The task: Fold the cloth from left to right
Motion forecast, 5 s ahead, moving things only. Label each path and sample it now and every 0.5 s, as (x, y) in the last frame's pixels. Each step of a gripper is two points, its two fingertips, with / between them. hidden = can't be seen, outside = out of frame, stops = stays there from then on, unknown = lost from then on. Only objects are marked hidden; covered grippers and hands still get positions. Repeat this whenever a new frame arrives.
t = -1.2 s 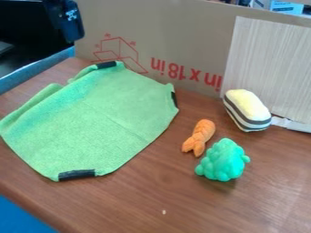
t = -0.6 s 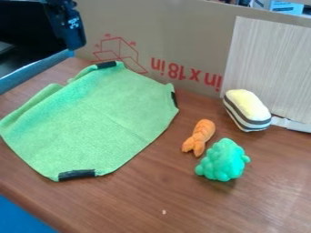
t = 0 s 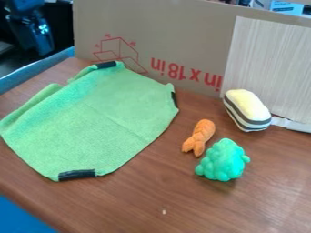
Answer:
green cloth: (90, 119) (90, 119) (90, 119) (90, 119) (90, 119) (90, 119) (86, 118) (63, 117) (47, 118) (57, 122) (66, 122)
black robot gripper: (27, 48)/(46, 53) (4, 52)/(14, 57) (1, 73)/(17, 80) (3, 91)/(23, 99) (7, 100)/(25, 107) (12, 105)/(25, 110) (9, 108)/(15, 109) outside outside (32, 88)/(38, 90) (67, 85)/(73, 87)

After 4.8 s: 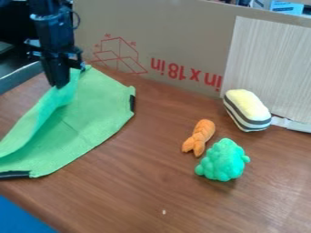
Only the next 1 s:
green cloth: (63, 123) (74, 123) (82, 122)
black robot gripper: (54, 86)/(61, 88) (86, 90)/(92, 92) (110, 98)/(120, 101)

